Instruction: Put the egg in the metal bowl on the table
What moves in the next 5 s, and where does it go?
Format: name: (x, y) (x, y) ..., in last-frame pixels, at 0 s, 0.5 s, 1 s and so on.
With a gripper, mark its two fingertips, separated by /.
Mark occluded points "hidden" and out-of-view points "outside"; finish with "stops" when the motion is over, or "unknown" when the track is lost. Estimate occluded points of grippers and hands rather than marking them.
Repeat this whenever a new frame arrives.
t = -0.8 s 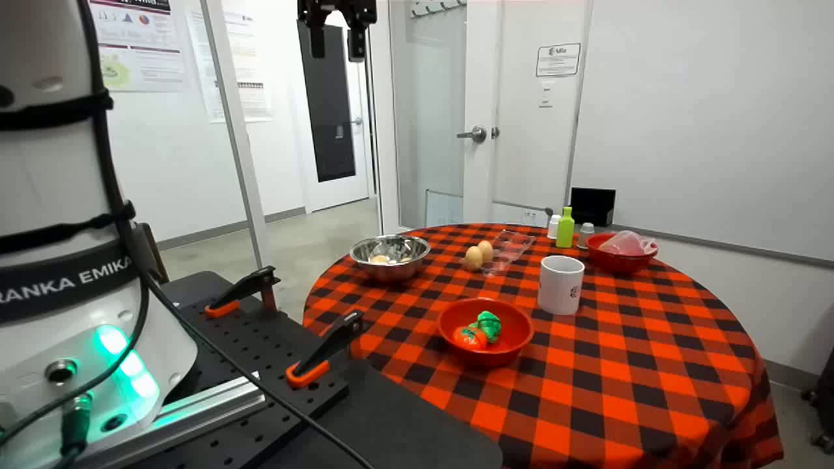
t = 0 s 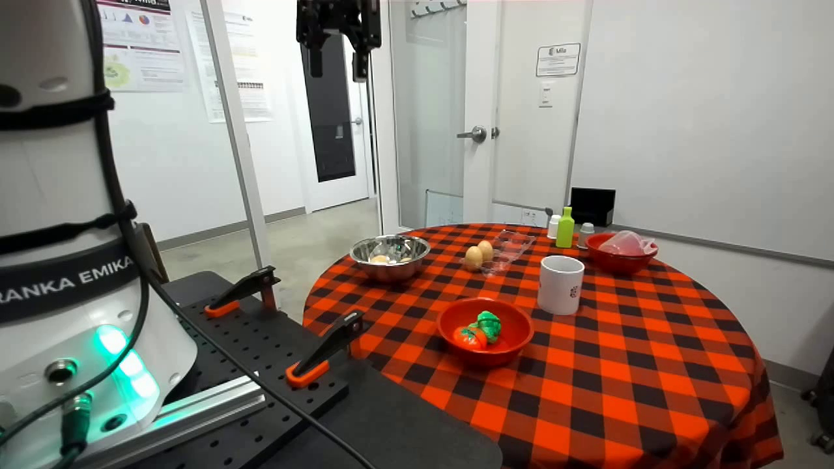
gripper: (361, 84)/(321, 80) (374, 122)/(332, 119) (395, 167)/(355, 167) (408, 200)/(371, 201) (412, 223)/(376, 223) (412, 239)/(378, 238) (414, 249)/(380, 248) (412, 257)/(378, 255) (411, 261)/(377, 259) (412, 265)/(379, 263) (412, 268)/(379, 266)

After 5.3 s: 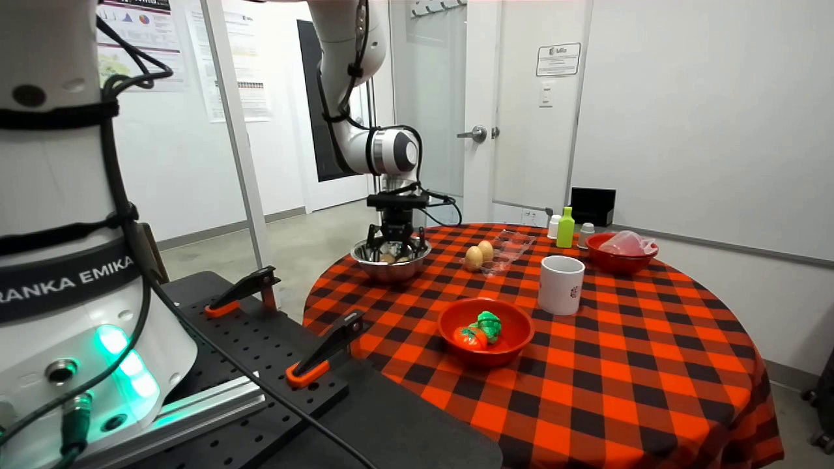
brown egg: (400, 266) (401, 265) (401, 263) (402, 261) (397, 251) (395, 230) (413, 227) (439, 249) (457, 270) (466, 276) (467, 281)
gripper: (413, 267)/(379, 266) (415, 265)/(383, 265) (414, 270)/(394, 270) (415, 270)/(398, 270) (407, 258)/(390, 258) (401, 231)/(383, 233) (424, 230)/(406, 231) (452, 258)/(433, 257) (468, 277)/(450, 275) (478, 282)/(461, 279) (475, 294)/(458, 291)

